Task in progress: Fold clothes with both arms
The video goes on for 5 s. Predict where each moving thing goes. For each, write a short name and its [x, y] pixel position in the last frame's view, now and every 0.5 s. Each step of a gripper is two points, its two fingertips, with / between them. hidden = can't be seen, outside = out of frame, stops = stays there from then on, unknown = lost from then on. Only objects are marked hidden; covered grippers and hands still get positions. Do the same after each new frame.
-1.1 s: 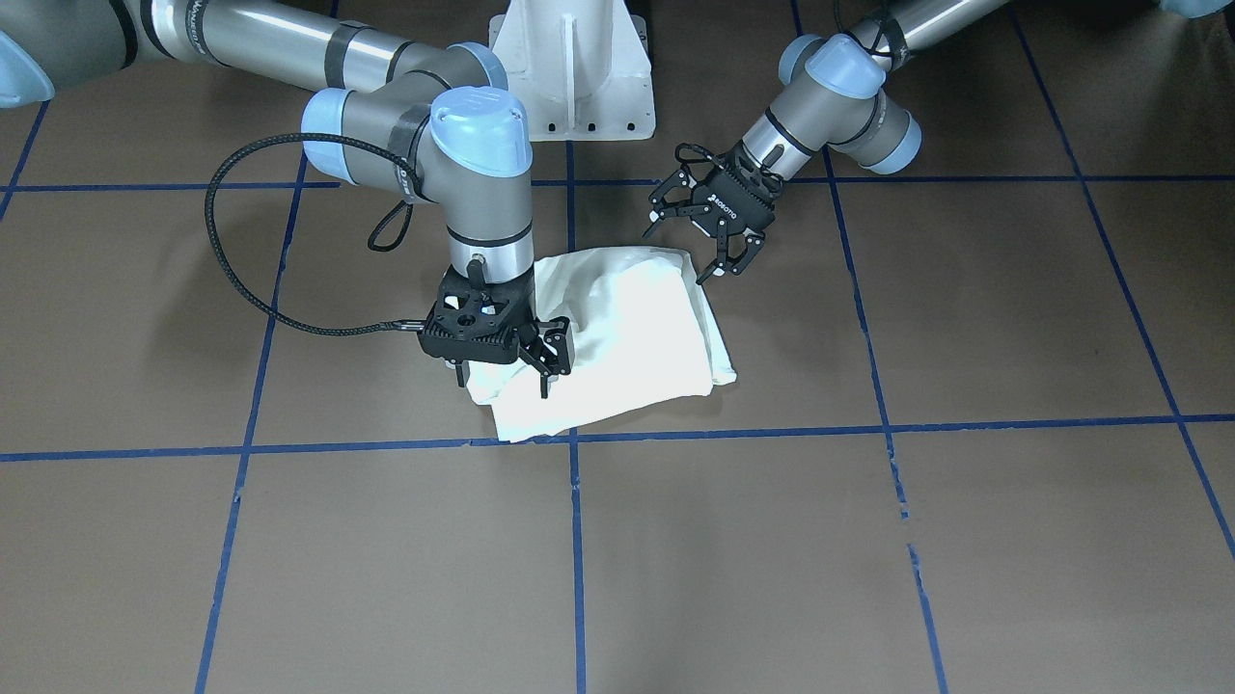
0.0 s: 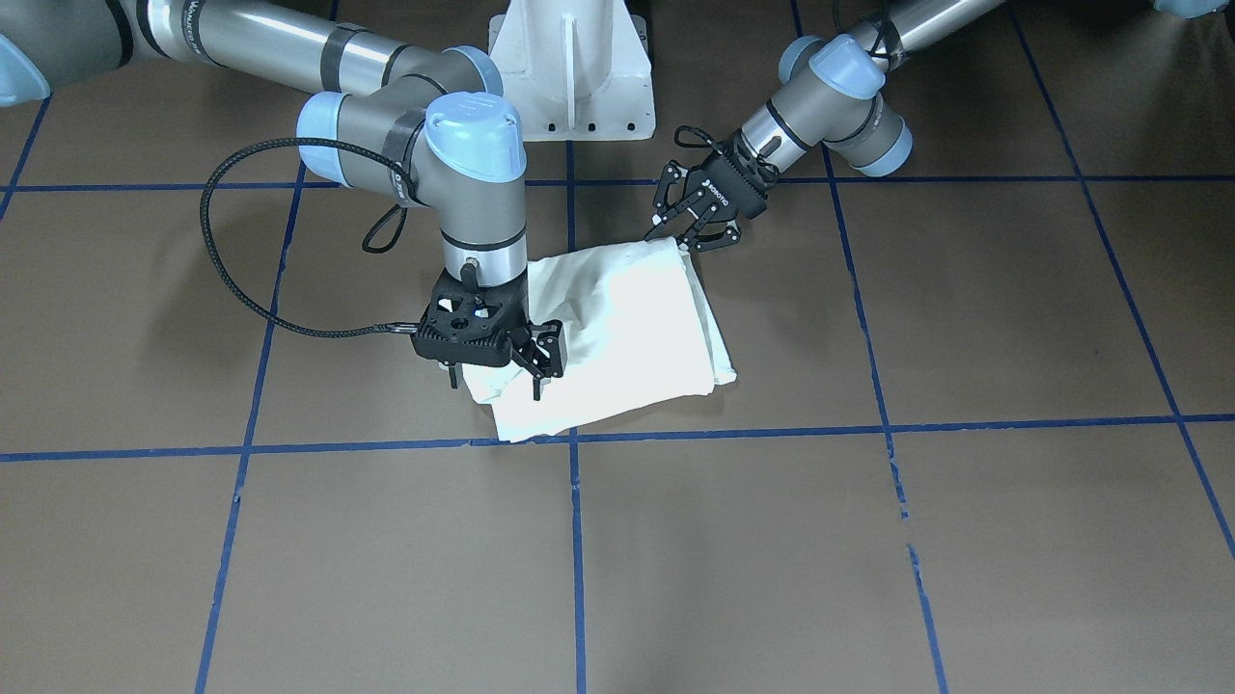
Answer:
robot's left gripper: [661, 249]/[647, 234] [665, 231]/[655, 220] [665, 230]/[657, 220] [671, 226]/[657, 207] [680, 231]/[654, 200] [657, 215]/[631, 186] [653, 233]/[626, 209] [657, 249]/[629, 229] [653, 239]/[622, 214] [701, 253]/[649, 223] [835, 297]/[763, 270]
robot's right gripper: [535, 398]/[461, 386] [534, 398]/[461, 387] [534, 398]/[460, 387] [535, 397]/[461, 386] [536, 396]/[462, 385] [537, 395]/[463, 385] [537, 395]/[463, 385] [537, 395]/[463, 385] [536, 395]/[461, 385] [476, 398]/[396, 394] [261, 391]/[164, 399]

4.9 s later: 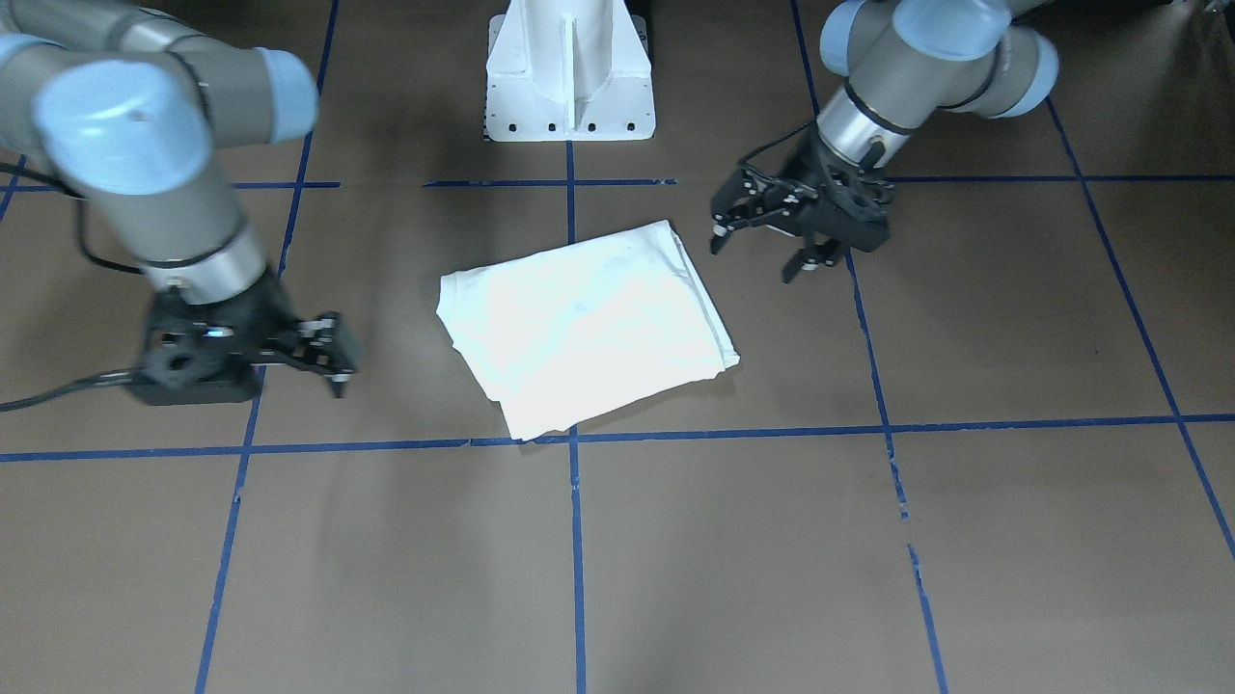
robot's left gripper: [781, 279]/[716, 252] [1045, 335]/[955, 302] outside outside outside outside outside outside stops
robot's right gripper: [342, 393]/[252, 397] outside outside outside outside stops

